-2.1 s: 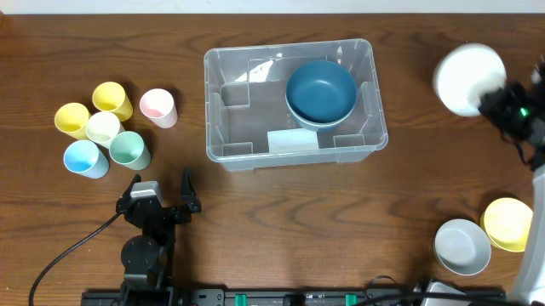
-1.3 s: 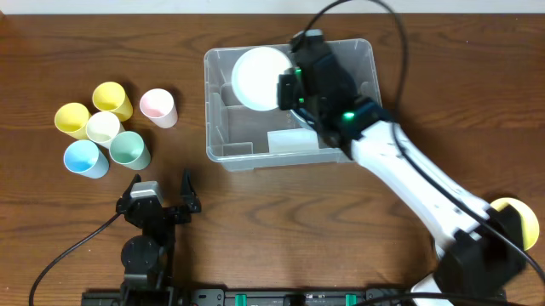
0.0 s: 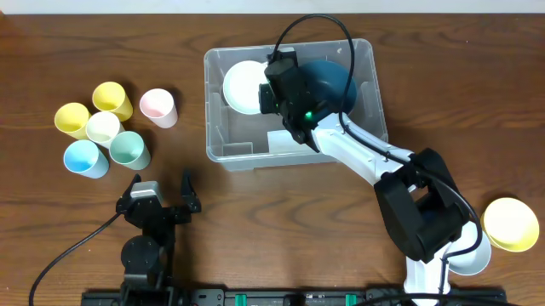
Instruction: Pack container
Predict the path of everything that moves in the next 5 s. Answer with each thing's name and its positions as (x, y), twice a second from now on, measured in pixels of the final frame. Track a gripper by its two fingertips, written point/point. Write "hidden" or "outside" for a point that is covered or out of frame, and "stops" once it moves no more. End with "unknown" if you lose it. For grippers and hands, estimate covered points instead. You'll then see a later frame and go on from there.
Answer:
robot's right gripper: (270, 81)/(270, 81) (276, 85)/(276, 85) (274, 47)/(274, 47) (271, 67)/(271, 67) (270, 82)/(270, 82) (262, 82)/(273, 81) (250, 75)/(284, 68) (335, 92)/(380, 94) (387, 113)/(436, 121) (439, 180)/(475, 204) (434, 200)/(459, 225)

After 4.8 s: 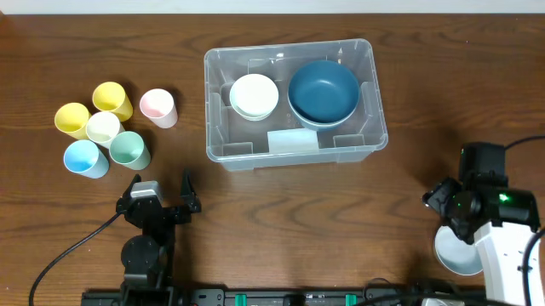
light grey bowl: (462, 247) (462, 247) (462, 247) (464, 240) (469, 209) (475, 178) (412, 99) hidden hidden hidden hidden
robot's right gripper: (435, 198)/(462, 223) (434, 204)/(456, 228) (432, 212)/(447, 230) (429, 218)/(439, 229) (434, 222)/(434, 222) (455, 158)/(455, 158) (383, 91)/(383, 91) (277, 87)/(277, 87) (246, 94)/(246, 94) (234, 111)/(247, 97) (230, 109)/(262, 81)

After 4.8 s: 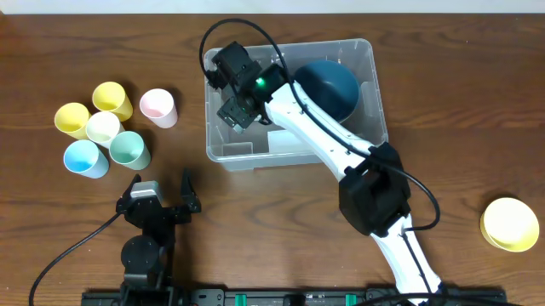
yellow bowl: (509, 224) (509, 224) (509, 224) (509, 224) (509, 224) (509, 224) (509, 224) (509, 224) (509, 224) (503, 226) (500, 198)
robot's right gripper: (231, 117)/(255, 92) (281, 93)/(321, 79) (370, 68)/(409, 76) (400, 59)/(439, 68) (438, 129)/(485, 143) (461, 173)/(499, 197) (479, 187)/(505, 215) (481, 182)/(508, 214) (478, 187)/(500, 216) (484, 206)/(484, 206) (477, 178)/(477, 178)

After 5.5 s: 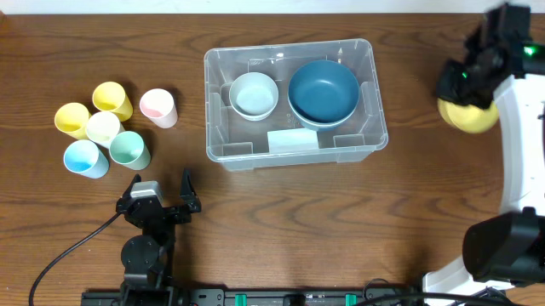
yellow bowl: (468, 105) hidden (267, 82) (255, 83) (253, 91) stops
robot's left gripper: (140, 174)/(185, 169) (140, 174)/(185, 169) (140, 174)/(185, 169) (140, 174)/(185, 169) (140, 174)/(185, 169) (140, 174)/(185, 169) (140, 174)/(185, 169) (140, 174)/(185, 169) (140, 176)/(186, 172) (123, 182)/(176, 178) (140, 168)/(191, 166)
robot's right gripper: (439, 89)/(439, 89) (310, 72)/(310, 72) (248, 101)/(248, 101) (237, 103)/(237, 103) (227, 111)/(246, 92) (240, 115)/(266, 94) (398, 34)/(456, 38) (433, 58)/(485, 72) (431, 63)/(483, 76) stops

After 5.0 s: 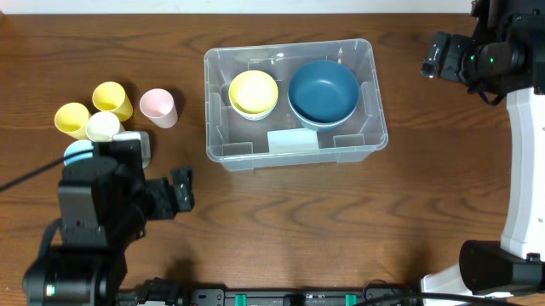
robot's left gripper: (140, 168)/(191, 166) (150, 113)/(197, 106) (131, 102)/(176, 93) (143, 105)/(184, 103) (149, 103)/(189, 105) (157, 108)/(189, 110) (163, 107)/(183, 109) (173, 110)/(174, 110) (168, 115)/(169, 115) (152, 90)/(153, 90) (241, 104)/(242, 104)

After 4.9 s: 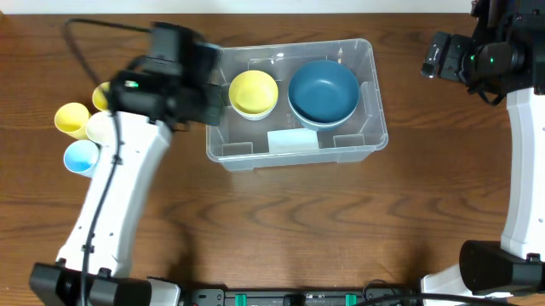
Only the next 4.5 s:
white bowl: (254, 97) hidden (254, 98) (254, 102) (255, 114) (255, 114) hidden hidden hidden hidden
light grey bowl: (254, 94) hidden (254, 95) (254, 100) (255, 112) (255, 112) hidden hidden hidden hidden
yellow bowl: (253, 93) (253, 93) (253, 94) (253, 98) (255, 110) (255, 110) (255, 110) (255, 110) (255, 110) (255, 105)
clear plastic bin: (294, 104) (294, 104) (294, 104) (295, 108) (297, 118) stops
large dark blue bowl: (324, 93) (324, 93) (324, 93) (324, 97) (328, 103) stops
robot's left gripper: (222, 103)/(222, 103) (277, 112)/(278, 112) (300, 135)/(301, 136) (309, 146)/(309, 146) (310, 147)/(318, 156) (292, 120)/(309, 135) (271, 138)/(294, 152) (247, 185)/(273, 198) (251, 199)/(275, 209) (251, 185)/(275, 190)

